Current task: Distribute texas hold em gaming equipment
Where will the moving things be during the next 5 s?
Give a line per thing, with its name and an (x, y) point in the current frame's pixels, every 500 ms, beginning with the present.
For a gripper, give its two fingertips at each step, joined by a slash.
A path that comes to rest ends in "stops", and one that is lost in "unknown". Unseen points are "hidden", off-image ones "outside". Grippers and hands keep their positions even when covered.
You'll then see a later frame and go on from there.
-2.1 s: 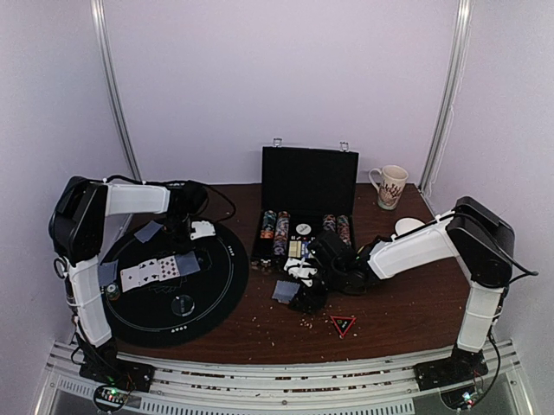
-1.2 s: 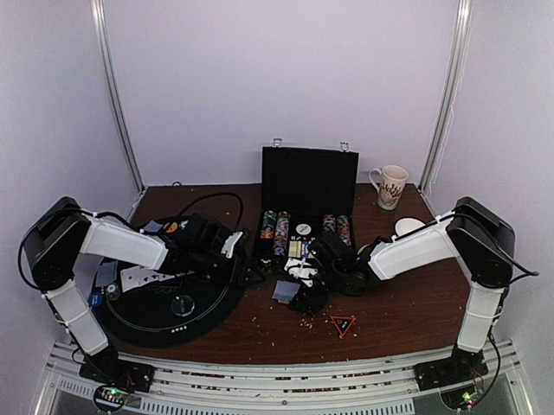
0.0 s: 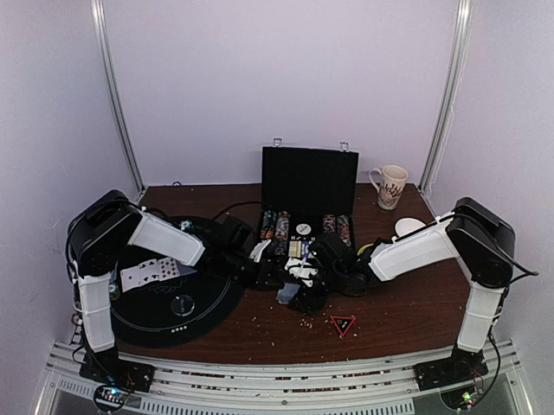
blue-backed playing card: (292, 293) (287, 291) (287, 291) (288, 289) (289, 288) (287, 289) (285, 290) (286, 291) (285, 290) (283, 287) (281, 284)
left gripper: (281, 288)/(288, 280) (275, 286)/(281, 279) (277, 289)/(280, 284) (275, 286)/(277, 282) (276, 282)/(279, 277) (274, 285)/(278, 281) (272, 286)/(275, 282) (274, 289)/(277, 284) (271, 291)/(275, 287) (269, 285)/(272, 281) (266, 279)/(270, 275)

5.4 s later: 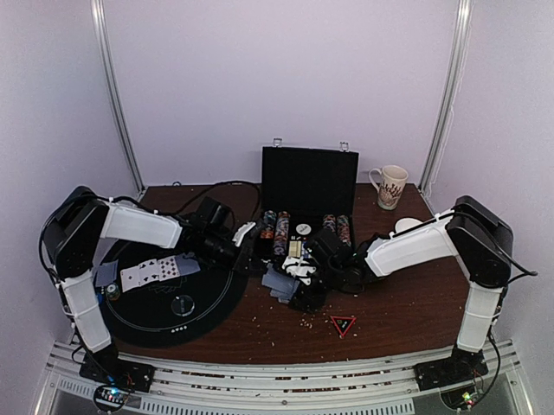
blue-backed playing card: (280, 282) (257, 263) (224, 247) (210, 258) (210, 262) (211, 259) (212, 257) (208, 256) stops
left gripper: (264, 274)/(267, 270) (243, 256)/(247, 251) (213, 239)/(216, 235) (201, 249)/(205, 246) (205, 254)/(208, 251) (206, 253)/(210, 249) (204, 251)/(210, 248) (202, 252)/(208, 248) (200, 249)/(207, 244) (205, 234)/(218, 225) (233, 277)/(251, 272)

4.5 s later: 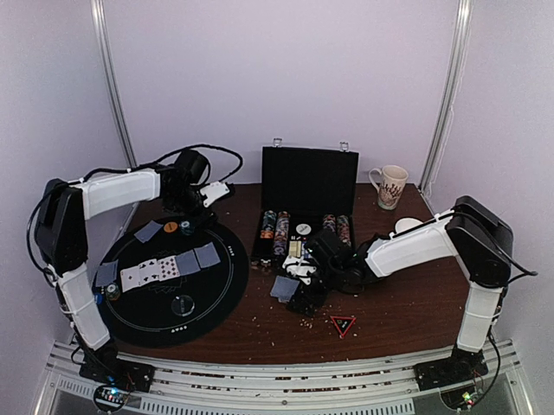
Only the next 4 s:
left gripper: (203, 230)/(215, 220) (232, 275)/(250, 270) (246, 293)/(263, 289) (257, 286)/(273, 283) (248, 265)/(261, 261) (204, 251)/(217, 245) (137, 244)/(149, 234) (138, 247)/(151, 237) (137, 250)/(150, 241)
right gripper: (289, 310)/(299, 288) (295, 311)/(305, 288) (333, 277)/(323, 258) (346, 265)/(336, 248) (358, 243)/(349, 226) (384, 240)/(379, 221) (420, 252)/(420, 230) (414, 256)/(413, 235) (411, 247)/(410, 226)

